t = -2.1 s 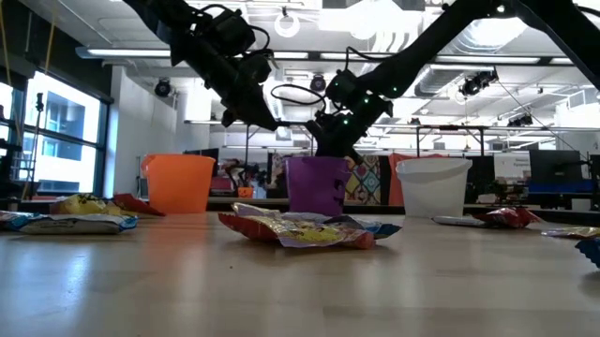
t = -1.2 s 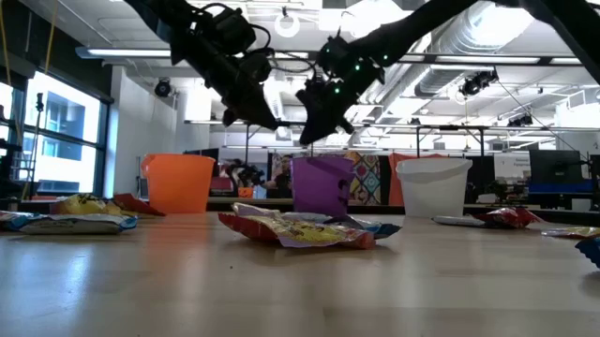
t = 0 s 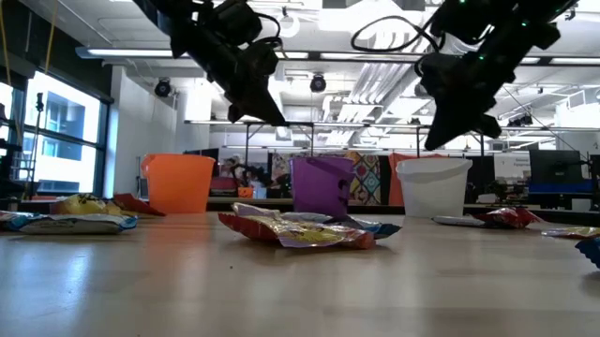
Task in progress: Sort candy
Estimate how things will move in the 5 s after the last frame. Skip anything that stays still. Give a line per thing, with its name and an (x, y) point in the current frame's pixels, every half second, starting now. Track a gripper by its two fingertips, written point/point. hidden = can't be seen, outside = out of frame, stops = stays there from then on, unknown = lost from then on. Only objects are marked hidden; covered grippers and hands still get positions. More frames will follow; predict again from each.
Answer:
yellow candy packet: hidden hidden hidden hidden hidden hidden hidden hidden hidden (518, 143) (466, 136)
blue and white candy bar: (594, 253) (594, 253) (594, 253) (594, 253) (594, 253) (594, 253) (594, 253) (594, 253) (592, 249) (585, 248) (581, 249)
robot's left gripper: (282, 122)/(282, 122) (275, 129)/(275, 129) (271, 132)/(271, 132) (271, 132)/(271, 132) (256, 142)/(256, 142) (259, 139)/(259, 139) (258, 139)/(258, 139) (253, 142)/(253, 142) (252, 143)/(252, 143) (253, 142)/(253, 142) (259, 139)/(259, 139)
robot's right gripper: (428, 149)/(428, 149) (439, 154)/(439, 154) (444, 161)/(444, 161) (440, 131)/(440, 131) (505, 141)/(507, 144) outside outside outside outside outside (420, 120)/(420, 120)

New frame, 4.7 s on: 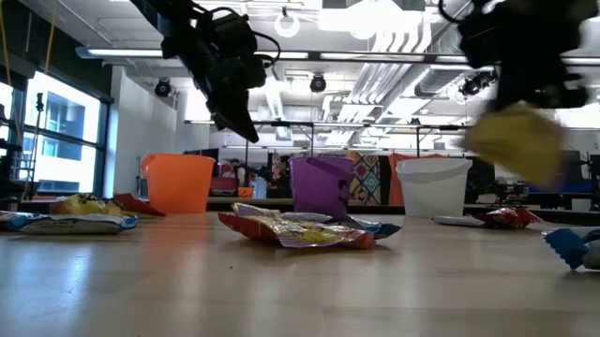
yellow candy packet: (518, 143) (420, 129) hidden hidden hidden hidden hidden hidden hidden hidden hidden
blue and white candy bar: (71, 224) (71, 224) (71, 224) (71, 224) (71, 224) (71, 224) (71, 224) (71, 224) (71, 224) (66, 220) (106, 180)
robot's left gripper: (256, 140)/(256, 140) (260, 138)/(260, 138) (264, 137)/(264, 137) (276, 141)/(276, 141) (217, 175)/(217, 175) (155, 147)/(155, 147) (82, 134)/(82, 134) (49, 163)/(41, 156) (107, 195)/(95, 189) (87, 237)/(70, 241) (122, 177)/(120, 176)
robot's right gripper: (489, 113)/(489, 113) (404, 110)/(404, 110) (428, 131)/(428, 131) (429, 161)/(429, 161) (430, 164)/(430, 164) (419, 147)/(435, 150) (406, 116)/(407, 117) (408, 115)/(410, 116) (408, 115)/(410, 116) (409, 116)/(411, 117) (405, 113)/(407, 114)

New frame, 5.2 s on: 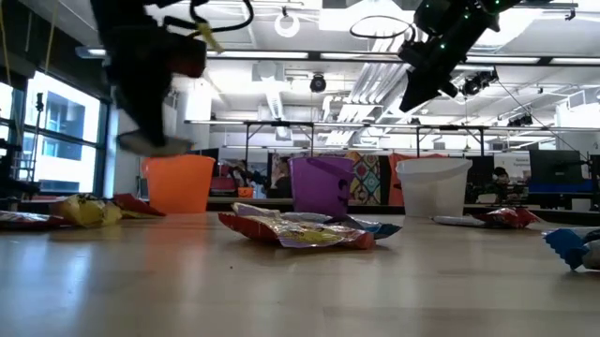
blue and white candy bar: (155, 144) (176, 122) hidden hidden hidden hidden hidden hidden hidden hidden hidden
robot's left gripper: (164, 143)/(165, 143) (181, 122)/(183, 122) (183, 168)/(184, 168) (187, 178)/(190, 178) (208, 137)/(212, 136) (221, 71)/(222, 70) (94, 21)/(94, 21) outside outside outside outside
robot's right gripper: (401, 110)/(403, 111) (398, 108)/(400, 109) (395, 105)/(397, 106) (395, 105)/(397, 106) (395, 105)/(397, 106) (391, 102)/(391, 102) (386, 94)/(386, 94) (377, 86)/(377, 86) (374, 80)/(374, 80) stops

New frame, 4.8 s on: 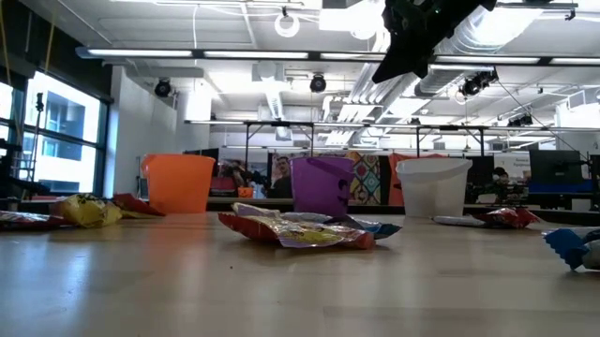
blue and white candy bar: hidden (94, 12) (218, 87) (187, 129) (174, 153) hidden hidden hidden hidden hidden hidden
robot's left gripper: outside (70, 15)/(70, 13) (220, 93)/(221, 93) (189, 133)/(190, 133) (177, 156)/(177, 156) (179, 178)/(183, 178) (186, 138)/(198, 136) (177, 105)/(186, 97) (168, 100)/(173, 89) stops
robot's right gripper: (375, 81)/(375, 81) (375, 81)/(375, 81) (374, 81)/(374, 81) (373, 82)/(373, 82) (375, 84)/(375, 84) (373, 82)/(373, 82) (365, 70)/(365, 70) (343, 87)/(344, 89) (325, 146)/(330, 173) (318, 231)/(321, 235) (318, 234)/(319, 236)

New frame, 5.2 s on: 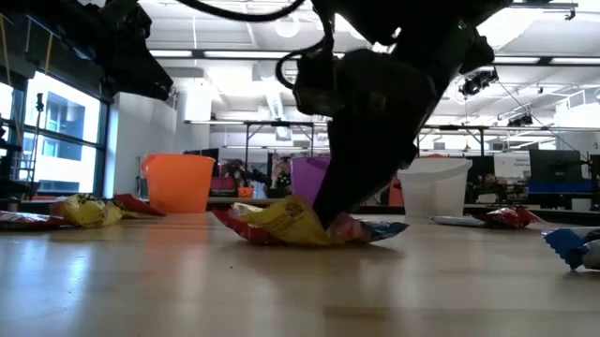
yellow candy packet: (299, 223) (276, 136) (388, 113) hidden hidden hidden hidden hidden hidden hidden hidden
blue and white candy bar: (581, 249) (581, 249) (581, 249) (581, 249) (581, 249) (581, 249) (581, 249) (581, 249) (581, 249) (581, 249) (595, 230)
robot's left gripper: (168, 97)/(172, 85) (168, 97)/(172, 86) (169, 97)/(173, 87) (172, 92)/(178, 83) (172, 93)/(178, 83) (172, 93)/(178, 83) (181, 99)/(181, 94) (182, 133)/(182, 133) (208, 130)/(208, 130) (210, 125)/(210, 125) (215, 121)/(215, 121)
robot's right gripper: (310, 225)/(310, 226) (292, 138)/(292, 138) (402, 98)/(402, 98) (435, 158)/(435, 158) (433, 187)/(434, 187) (417, 162)/(432, 163) (395, 117)/(396, 117) (410, 125)/(410, 125) outside outside outside

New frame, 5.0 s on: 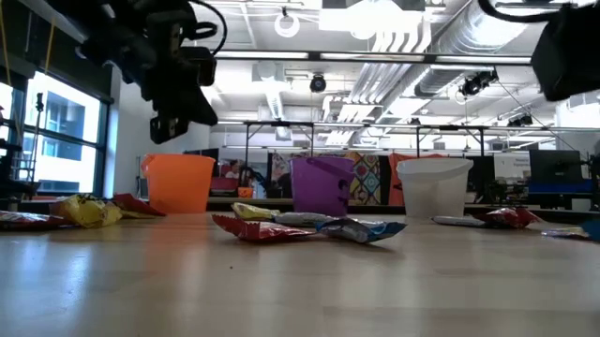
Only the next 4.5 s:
blue and white candy bar: (595, 230) (423, 140) (328, 93) (310, 85) (309, 86) (307, 88) (291, 84) (216, 122) hidden hidden
robot's left gripper: (215, 121)/(215, 121) (248, 90)/(250, 76) (265, 95)/(268, 65) (283, 92)/(288, 63) (304, 82)/(307, 62) (305, 76)/(305, 76) (285, 70)/(285, 70) (199, 118)/(199, 118) (183, 144)/(183, 144) (188, 158)/(194, 157)
robot's right gripper: outside (429, 123)/(429, 124) (324, 96)/(325, 97) (315, 93)/(316, 93) (316, 94)/(316, 94) (315, 94)/(319, 99) (313, 93)/(324, 104) stops

